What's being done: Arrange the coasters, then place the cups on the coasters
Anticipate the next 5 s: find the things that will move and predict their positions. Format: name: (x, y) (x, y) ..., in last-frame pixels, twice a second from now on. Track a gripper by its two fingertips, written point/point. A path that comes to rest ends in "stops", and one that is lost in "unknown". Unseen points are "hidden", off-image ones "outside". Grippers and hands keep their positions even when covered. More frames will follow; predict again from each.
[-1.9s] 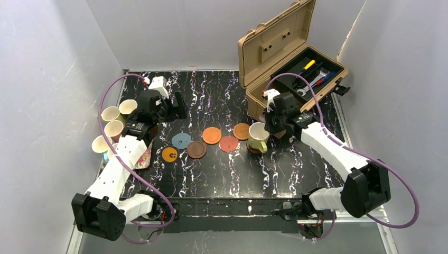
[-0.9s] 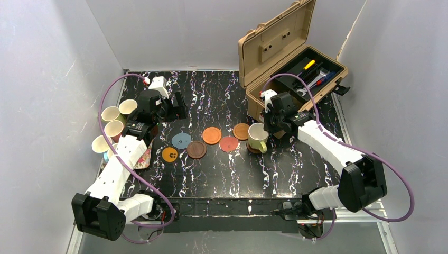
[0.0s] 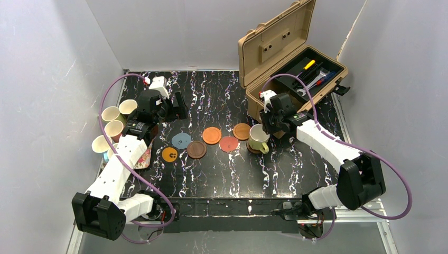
robot's left gripper: (169, 111)/(187, 107) (169, 111)/(188, 107) (157, 111)/(176, 105) (146, 126)/(163, 118) (139, 141)/(155, 132) (144, 139)/(155, 133) (140, 138)/(150, 133) (144, 138)/(146, 138) (145, 133)/(145, 133) (141, 130)/(145, 127) (130, 126)/(142, 119)
robot's right gripper: (263, 129)/(267, 127) (256, 131)/(268, 126) (259, 122)/(276, 115) (260, 122)/(277, 115) (257, 122)/(274, 115) (258, 124)/(275, 118) stops

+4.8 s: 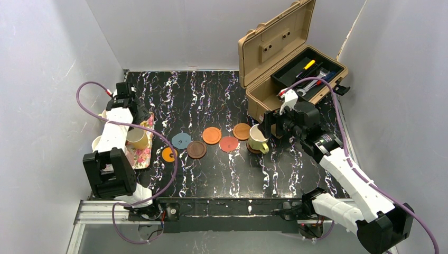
yellow mug: (138, 138) (138, 138) (138, 138) (138, 138) (140, 134) (160, 127) (180, 122) (195, 125) (209, 128) (223, 125) (237, 122)
robot's left gripper: (135, 127)/(145, 119) (127, 131)/(137, 126) (126, 134)/(134, 130) (126, 137)/(132, 133) (131, 137)/(131, 137) (134, 130)/(134, 130) (174, 126)/(175, 126) (197, 133)/(197, 132) (201, 134)/(202, 134) (200, 131)/(217, 128) (166, 120)/(186, 117)
robot's right gripper: (258, 126)/(275, 119) (258, 126)/(275, 119) (258, 126)/(276, 119) (258, 126)/(275, 119) (258, 126)/(275, 119) (256, 118)/(273, 114) (232, 118)/(250, 115) (210, 129)/(227, 124) (217, 128)/(218, 128) (234, 122)/(235, 122) (244, 115)/(244, 115)

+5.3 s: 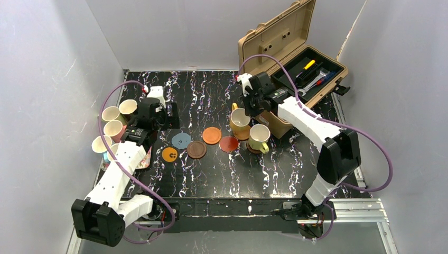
robot's right gripper: (246, 114)/(246, 114) (248, 115)/(248, 114) (249, 116)/(250, 116) (250, 117)/(250, 117) (249, 117)/(250, 117) (246, 117)/(251, 114) (243, 114)/(254, 109) (233, 107)/(249, 102) (230, 108)/(246, 104) (228, 112)/(243, 108) (228, 112)/(242, 108)

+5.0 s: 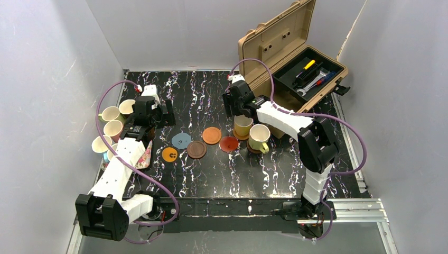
black mug with white interior: (131, 112) (131, 112) (131, 112) (131, 112) (131, 112) (131, 112) (132, 112) (135, 112) (135, 107) (153, 109) (187, 123)
robot's left gripper: (152, 119)/(172, 115) (152, 119)/(172, 115) (151, 118)/(171, 114) (130, 109)/(149, 100) (113, 108)/(124, 99) (120, 114)/(127, 107) (125, 115)/(130, 110) (129, 114)/(130, 113) (130, 114)/(130, 114) (138, 100)/(139, 99) (183, 124)/(183, 124)
robot's right gripper: (228, 111)/(242, 108) (226, 111)/(240, 108) (226, 111)/(242, 107) (238, 105)/(257, 100) (257, 103)/(277, 100) (262, 104)/(281, 102) (262, 105)/(280, 103) (263, 104)/(281, 102) (264, 103)/(282, 101) (262, 105)/(281, 100) (236, 130)/(247, 115)

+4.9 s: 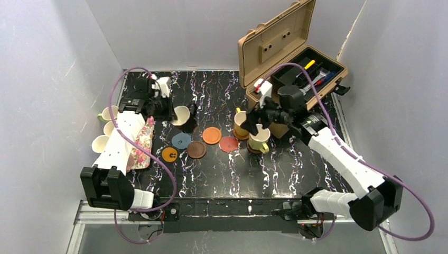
black mug with white interior: (184, 119) (209, 152) (211, 160) (212, 157) (225, 143) (229, 139) stops
robot's left gripper: (177, 118)/(178, 118) (204, 147)/(205, 147) (209, 154)/(210, 155) (209, 148)/(211, 150) (197, 124)/(213, 132) (161, 116)/(181, 113) (148, 116)/(169, 112) (145, 117)/(166, 112) stops
robot's right gripper: (241, 125)/(253, 111) (226, 151)/(232, 134) (223, 161)/(225, 151) (224, 157)/(225, 154) (235, 147)/(238, 144) (236, 150)/(239, 148) (235, 148)/(239, 146) stops

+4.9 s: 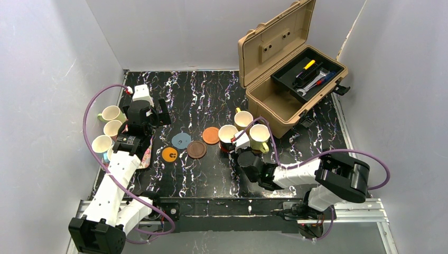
pink mug: (117, 131) (117, 131) (117, 131) (117, 131) (117, 131) hidden (119, 131) (123, 131) (127, 130) stops
robot's left gripper: (144, 117)/(165, 112) (143, 117)/(164, 112) (143, 118)/(165, 112) (144, 117)/(165, 112) (136, 121)/(155, 113) (117, 126)/(130, 118) (121, 128)/(127, 126) (130, 123)/(130, 123) (126, 120)/(134, 115) (111, 119)/(120, 114) (118, 124)/(120, 123)
robot's right gripper: (233, 147)/(236, 146) (234, 147)/(238, 145) (227, 147)/(243, 141) (226, 142)/(244, 133) (233, 113)/(252, 105) (259, 107)/(277, 104) (258, 107)/(275, 105) stops

